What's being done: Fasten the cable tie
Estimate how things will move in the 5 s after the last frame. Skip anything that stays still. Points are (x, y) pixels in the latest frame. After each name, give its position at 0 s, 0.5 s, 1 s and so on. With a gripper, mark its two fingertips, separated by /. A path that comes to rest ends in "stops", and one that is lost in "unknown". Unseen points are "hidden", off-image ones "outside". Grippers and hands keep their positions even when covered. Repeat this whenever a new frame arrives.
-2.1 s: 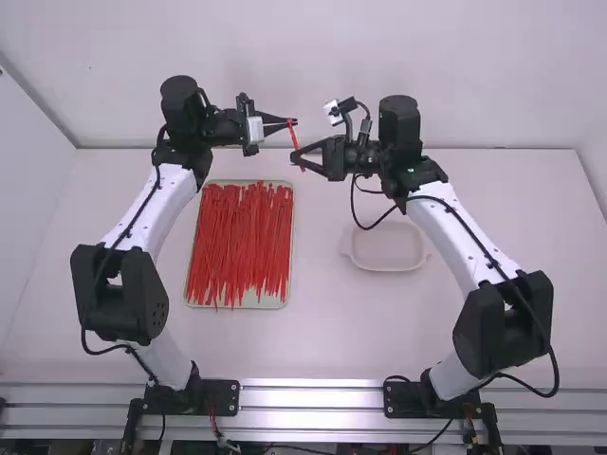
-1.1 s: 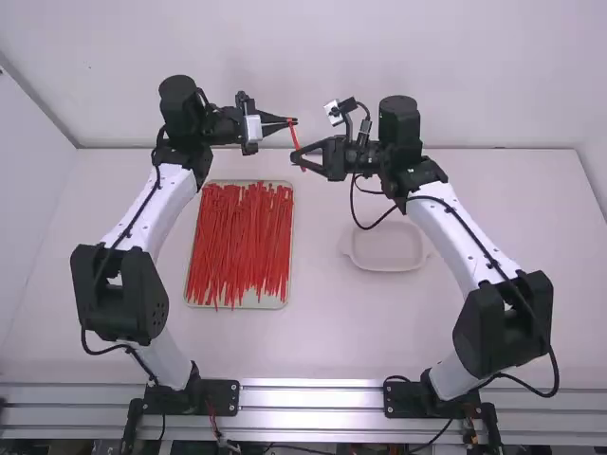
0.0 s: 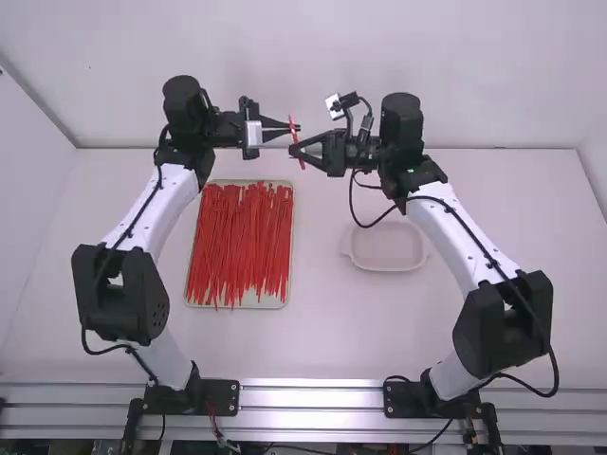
red cable tie: (297, 144) (299, 141) (303, 138) (297, 147) (307, 155) (308, 156) (309, 157) stops
robot's left gripper: (300, 128)/(300, 128) (303, 129)/(303, 129) (309, 129)/(309, 129) (305, 136)/(305, 136) (316, 143)/(316, 143) (317, 144)/(317, 144) (317, 145)/(317, 145) stops
robot's right gripper: (292, 147)/(292, 147) (292, 140)/(292, 140) (297, 136)/(297, 136) (311, 138)/(318, 125) (302, 138)/(306, 119) (301, 130)/(302, 126) stops

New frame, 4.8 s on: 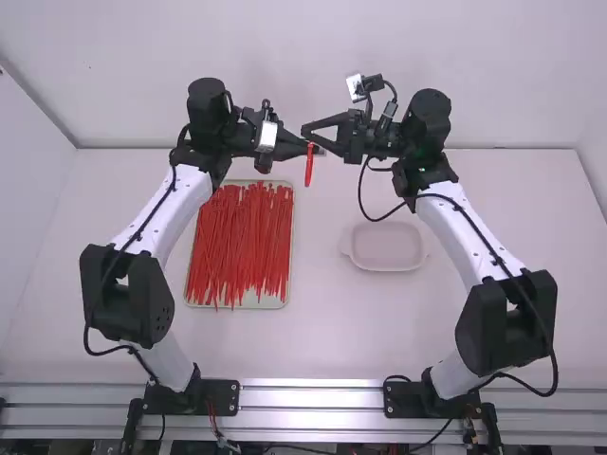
red cable tie: (309, 160) (310, 162) (311, 166) (311, 169) (310, 171) (308, 174) (308, 174) (311, 170) (309, 157) (307, 143) (308, 134)
robot's left gripper: (319, 150)/(319, 150) (319, 154)/(319, 154) (318, 164)/(318, 164) (318, 172)/(318, 172) (318, 181)/(318, 181) (316, 198)/(316, 198) (314, 211)/(314, 211) (314, 211)/(314, 211) (314, 199)/(314, 199) (315, 180)/(315, 180) (315, 176)/(315, 176)
robot's right gripper: (303, 127)/(303, 127) (304, 128)/(304, 128) (304, 129)/(304, 129) (304, 129)/(304, 129) (304, 130)/(304, 130) (303, 130)/(303, 130) (300, 133)/(300, 133) (318, 122)/(321, 117) (380, 117)/(387, 118) (329, 145)/(336, 143) (299, 159)/(304, 154)

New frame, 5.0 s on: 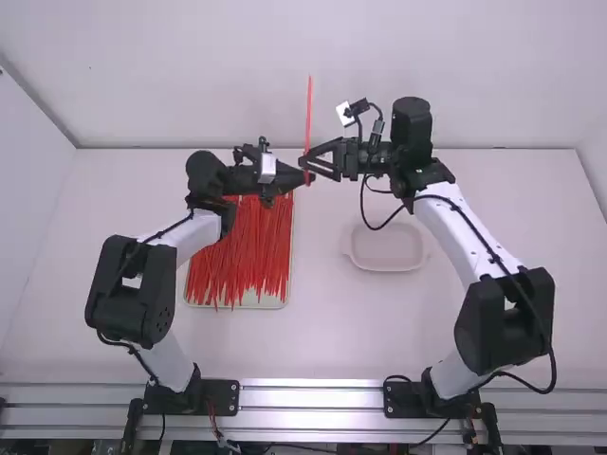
red cable tie: (308, 134) (306, 131) (352, 130) (377, 150) (388, 183) (391, 210) (392, 231) (392, 239) stops
robot's left gripper: (315, 176)/(315, 176) (315, 174)/(315, 177) (312, 149)/(317, 188) (300, 163)/(308, 193) (291, 176)/(305, 198) (285, 178)/(302, 197) (288, 180)/(303, 200) (285, 184)/(302, 202) (256, 174)/(284, 195) (243, 174)/(273, 194) (214, 179)/(242, 188)
robot's right gripper: (299, 159)/(304, 154) (295, 158)/(295, 158) (339, 143)/(339, 143) (360, 175)/(360, 175) (376, 200)/(376, 200) (385, 226)/(385, 226) (387, 238)/(392, 239) (383, 231)/(418, 238) (388, 217)/(428, 223) (395, 216)/(436, 221) (426, 218)/(458, 221)

